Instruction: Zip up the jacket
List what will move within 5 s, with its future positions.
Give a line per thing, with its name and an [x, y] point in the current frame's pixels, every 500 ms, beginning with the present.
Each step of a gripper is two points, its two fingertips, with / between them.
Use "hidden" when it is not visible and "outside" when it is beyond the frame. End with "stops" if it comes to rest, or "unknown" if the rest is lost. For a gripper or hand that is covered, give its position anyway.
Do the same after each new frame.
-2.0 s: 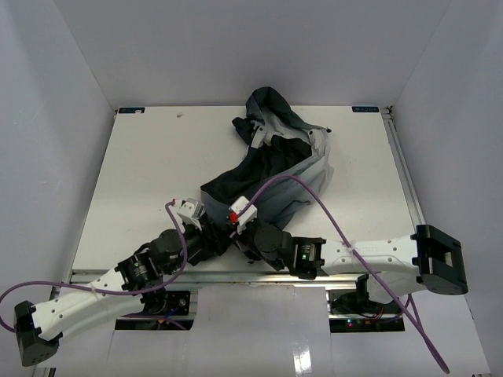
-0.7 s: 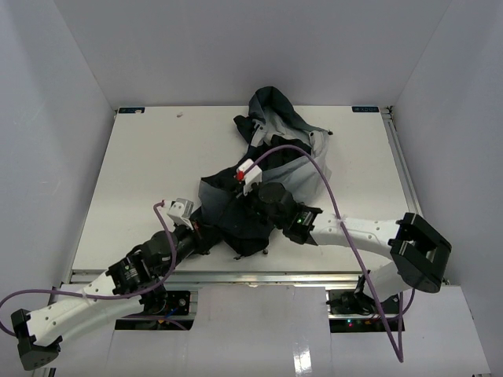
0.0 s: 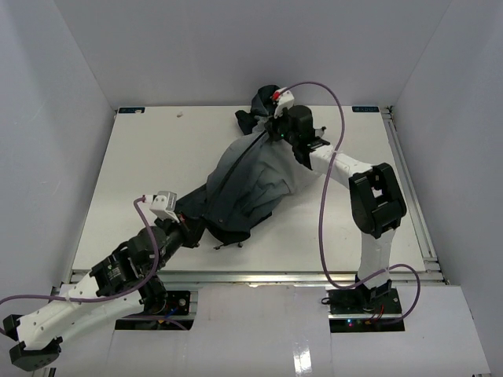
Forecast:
grey and black hooded jacket: [251, 174] [266, 161] [265, 157] [243, 159] [237, 162] [237, 163] [233, 170] [232, 173] [228, 173] [222, 174] [220, 174]
robot's left gripper: [208, 219]/[208, 219] [195, 200]/[195, 200] [183, 166]/[183, 166] [148, 162]/[148, 162] [139, 160]/[143, 157] [143, 137]/[160, 128] [202, 136]/[216, 135] [253, 152]/[268, 160] [261, 174]/[261, 174] [248, 172]/[248, 172] [249, 163]/[249, 163]
robot's right gripper: [266, 124]/[266, 124] [312, 95]/[312, 95] [329, 103]/[329, 103] [315, 114]/[315, 114] [329, 105]/[329, 105] [294, 134]/[296, 134] [272, 188]/[275, 188] [275, 178]/[287, 175] [295, 170]/[310, 171] [294, 170]/[302, 171] [293, 177]/[302, 177]

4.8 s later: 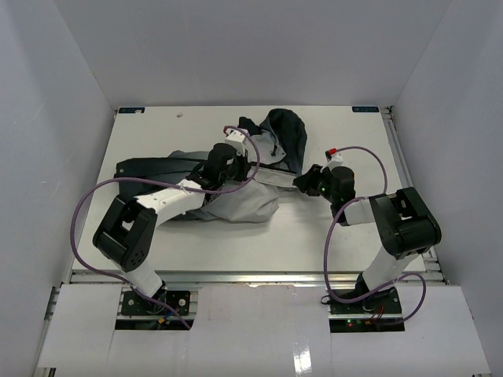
robot's right gripper: [294, 179]/[299, 179] [293, 166]/[304, 164] [277, 159]/[283, 157] [272, 159]/[278, 157] [272, 160]/[278, 157] [272, 160]/[278, 158] [270, 163]/[275, 160] [272, 162]/[273, 161] [272, 164]/[272, 164] [279, 163]/[279, 163] [297, 160]/[297, 160]

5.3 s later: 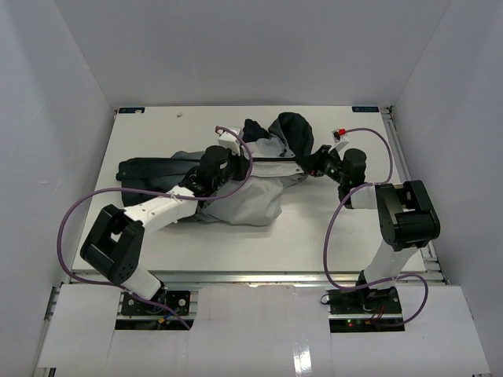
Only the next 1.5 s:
robot's left gripper: [248, 161]/[248, 161] [246, 150]/[251, 151] [217, 142]/[241, 143] [207, 175]/[228, 177]
robot's right gripper: [299, 159]/[299, 159] [306, 151]/[312, 152] [326, 147]/[348, 151] [300, 175]/[324, 175]

